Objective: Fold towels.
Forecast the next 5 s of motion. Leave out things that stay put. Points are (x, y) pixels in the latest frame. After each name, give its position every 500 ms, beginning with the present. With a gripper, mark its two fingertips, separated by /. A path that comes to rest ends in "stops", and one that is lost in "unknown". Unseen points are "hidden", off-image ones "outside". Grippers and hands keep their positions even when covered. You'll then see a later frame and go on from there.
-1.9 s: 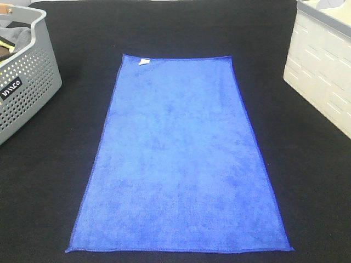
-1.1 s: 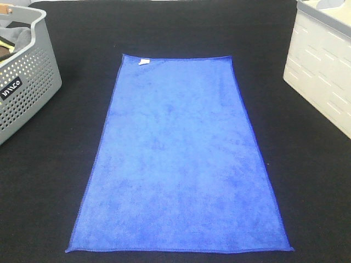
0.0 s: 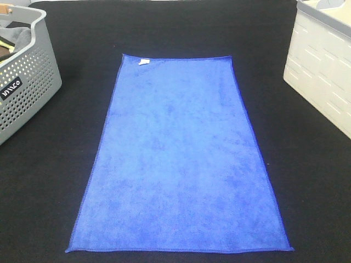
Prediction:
left gripper: outside outside outside outside outside outside (18, 165)/(0, 184) (45, 182)/(19, 199) (56, 188)/(28, 204) (73, 200)/(45, 213) (100, 203)/(75, 215)
right gripper: outside outside outside outside outside outside (336, 185)/(350, 200) (311, 186)/(343, 203) (285, 188)/(321, 205) (272, 192)/(308, 208) (259, 191)/(290, 208)

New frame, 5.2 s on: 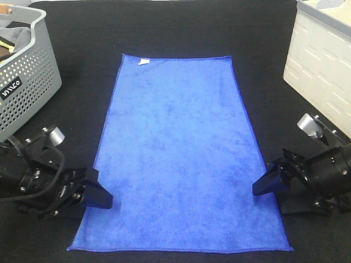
blue towel: (179, 160) (179, 160) (179, 160) (180, 161) (179, 165) (178, 175) (176, 161) (174, 135) (175, 116) (175, 103) (175, 103)
left gripper: (112, 202)/(88, 214) (111, 206)/(99, 212) (105, 210)/(102, 212) (102, 217)/(99, 219) (90, 233)/(87, 236) (77, 250)/(74, 253) (80, 208)/(78, 211) (93, 137)/(91, 140) (109, 84)/(107, 87) (119, 64)/(117, 67) (128, 48)/(126, 64)
right gripper: (253, 190)/(281, 207) (252, 197)/(272, 209) (245, 204)/(261, 211) (258, 212)/(262, 215) (265, 217)/(268, 220) (274, 238)/(278, 240) (264, 200)/(267, 202) (244, 131)/(247, 133) (233, 81)/(236, 83) (227, 66)/(230, 68) (225, 65)/(232, 67)

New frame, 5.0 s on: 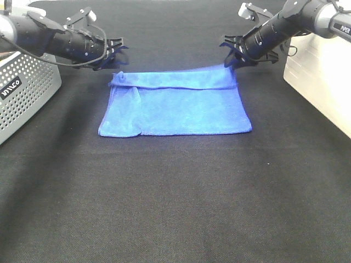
blue towel: (175, 103) (175, 104) (175, 104) (175, 104) (175, 104) (175, 104) (175, 105) (173, 120) (174, 118) (172, 103) (171, 105)
left gripper: (128, 48)/(126, 64) (139, 70)/(119, 78) (127, 83)/(98, 90) (118, 107)/(91, 119) (115, 123)/(87, 135) (111, 127)/(96, 134) (107, 130)/(104, 133) (94, 144)/(91, 146) (92, 131)/(89, 133) (102, 91)/(100, 94) (111, 92)/(101, 98)
right gripper: (225, 65)/(232, 67) (217, 68)/(244, 75) (224, 70)/(251, 80) (230, 104)/(259, 114) (230, 117)/(258, 127) (234, 118)/(250, 124) (239, 119)/(241, 121) (248, 130)/(251, 132) (251, 117)/(253, 119) (240, 92)/(242, 93) (234, 96)/(248, 98)

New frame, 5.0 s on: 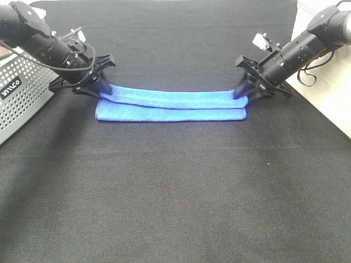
blue towel: (171, 105) (172, 106) (172, 106) (172, 106) (171, 107) (166, 106) (165, 106) (166, 107) (157, 103) (143, 96) (167, 101)
left gripper: (111, 92)/(101, 98) (114, 86)/(84, 98) (115, 100)/(86, 111) (121, 100)/(98, 107) (112, 104)/(110, 106) (111, 100)/(98, 105) (116, 100)/(89, 110) (117, 104)/(102, 108) (106, 92)/(103, 93) (102, 66)/(99, 68) (168, 78)/(165, 80)
right gripper: (234, 96)/(248, 98) (228, 86)/(251, 102) (231, 90)/(256, 105) (231, 89)/(256, 103) stops

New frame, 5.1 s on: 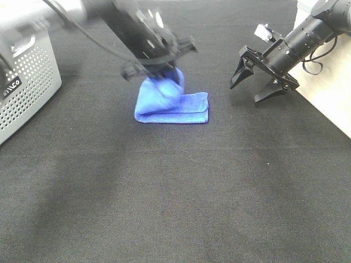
blue towel: (171, 101) (174, 102) (176, 103) stops
left gripper: (177, 80)/(173, 82) (208, 59)/(189, 73) (200, 42)/(176, 61) (171, 34)/(147, 51) (142, 25)/(118, 40) (137, 25)/(112, 40) outside outside outside outside outside
right gripper: (230, 88)/(255, 102) (228, 74)/(252, 90) (219, 71)/(242, 88) (207, 77)/(229, 94) (195, 82)/(215, 99) (209, 67)/(233, 83) (230, 26)/(262, 41) outside outside outside outside

